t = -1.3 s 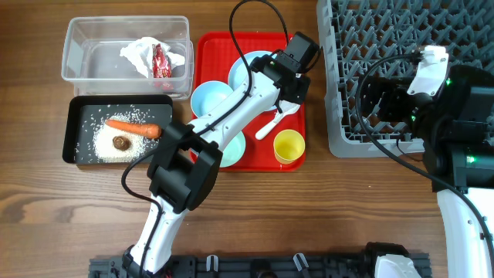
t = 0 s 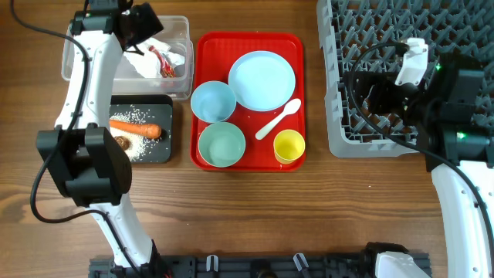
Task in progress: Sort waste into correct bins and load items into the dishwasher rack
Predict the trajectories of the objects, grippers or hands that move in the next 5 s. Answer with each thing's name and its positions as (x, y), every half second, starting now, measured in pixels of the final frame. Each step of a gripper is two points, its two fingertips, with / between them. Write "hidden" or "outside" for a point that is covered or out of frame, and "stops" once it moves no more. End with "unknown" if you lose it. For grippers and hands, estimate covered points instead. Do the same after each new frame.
yellow cup: (289, 146) (283, 134) (277, 122) (271, 110) (267, 86) (263, 61) (271, 58) (277, 59) (301, 51) (335, 51) (375, 75)
robot's left gripper: (130, 40)/(159, 24) (270, 104)/(298, 120) (270, 136)/(282, 144) (261, 109)/(262, 109) (244, 48)/(244, 48) (258, 56)/(258, 56) (266, 60)/(266, 60) (275, 65)/(275, 65) (274, 66)/(276, 66) (271, 64)/(274, 63) (240, 66)/(252, 64)
robot's right gripper: (344, 75)/(380, 74) (345, 66)/(380, 65) (344, 71)/(379, 71) (343, 72)/(378, 71) (311, 62)/(323, 43) (282, 74)/(283, 50) (278, 71)/(281, 49) (278, 67)/(279, 56) (295, 61)/(296, 48) (343, 54)/(345, 49) (374, 63)/(392, 71)

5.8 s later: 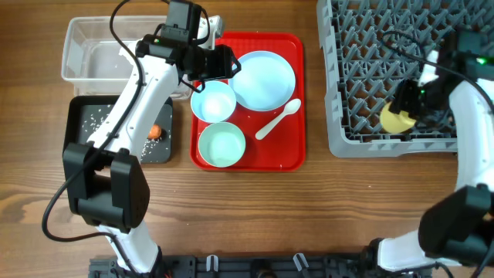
yellow cup: (398, 117) (378, 125) stops
light blue plate: (262, 80) (262, 80) (262, 80) (262, 80) (261, 81) (266, 75) (314, 28) (382, 3) (447, 8) (459, 23) (458, 37)
robot's left gripper: (225, 69)/(240, 68) (225, 69)/(240, 68) (222, 69)/(236, 67) (145, 36)/(174, 28) (140, 45)/(177, 33) (137, 47)/(175, 36) stops
robot's right gripper: (391, 109)/(416, 117) (371, 108)/(408, 119) (336, 56)/(367, 60) (287, 72)/(304, 71) (285, 82)/(295, 81) (296, 75)/(297, 75) (341, 7)/(341, 7) outside outside (465, 13)/outside outside

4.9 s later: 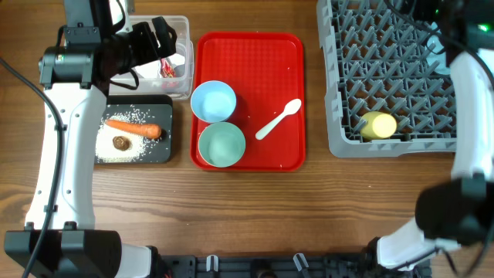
light blue bowl: (213, 101) (213, 101) (213, 101) (215, 101) (242, 73) hidden hidden (420, 15) (419, 12) (407, 18) (399, 25)
robot's right gripper: outside (275, 70)/(309, 76) (226, 82)/(251, 79) (235, 94)/(242, 94) (254, 84)/(254, 84) outside (467, 3)/(468, 2) (432, 3)/(433, 3) outside (415, 10)/(415, 10) (363, 14)/(392, 2)

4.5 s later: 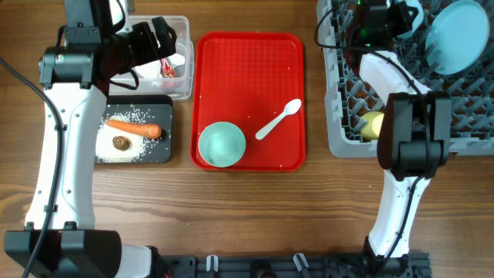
light blue bowl: (407, 18) (399, 25) (392, 32) (384, 39) stops
green bowl: (222, 144) (222, 144) (222, 144) (222, 144) (219, 139) (214, 131) (291, 49) hidden hidden (444, 58) (434, 64)
robot's right gripper: (415, 10)/(415, 10) (363, 14)/(392, 2) (298, 34)/(331, 23) (233, 113)/(254, 111) (233, 124)/(242, 122) (236, 122)/(236, 122) (321, 48)/(321, 48) (455, 43)/(455, 43) (456, 55)/(457, 55) (455, 51)/(455, 51) (445, 53)/(446, 53)

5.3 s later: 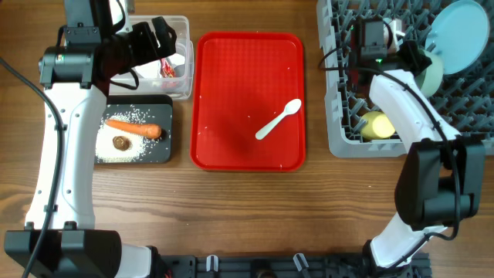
green bowl: (427, 74) (403, 76) (399, 77) (395, 77) hidden hidden hidden (395, 77) stops
white plastic spoon: (279, 119) (279, 119) (279, 119) (279, 119) (298, 97) (324, 68) (348, 53) hidden hidden hidden hidden
robot's right gripper: (430, 62)/(430, 62) (369, 69)/(393, 49) (326, 68)/(356, 47) (264, 105)/(284, 108) (267, 112)/(276, 116) (267, 107)/(268, 108) (350, 50)/(351, 49) (344, 72)/(359, 70) (356, 53)/(404, 52) (400, 91)/(463, 90) (367, 124)/(414, 124)

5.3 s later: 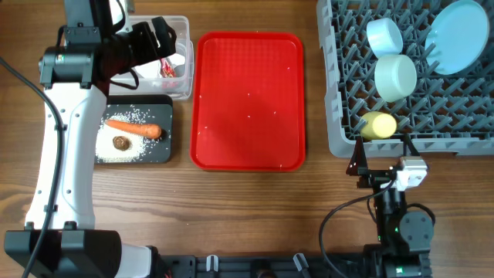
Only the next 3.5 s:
robot's left gripper: (136, 48)/(174, 36) (136, 48)/(174, 36) (136, 50)/(174, 38) (110, 76)/(153, 67) (110, 144)/(149, 136) (115, 152)/(151, 143) stops
robot's right gripper: (360, 137)/(404, 137) (349, 143)/(391, 139) stops

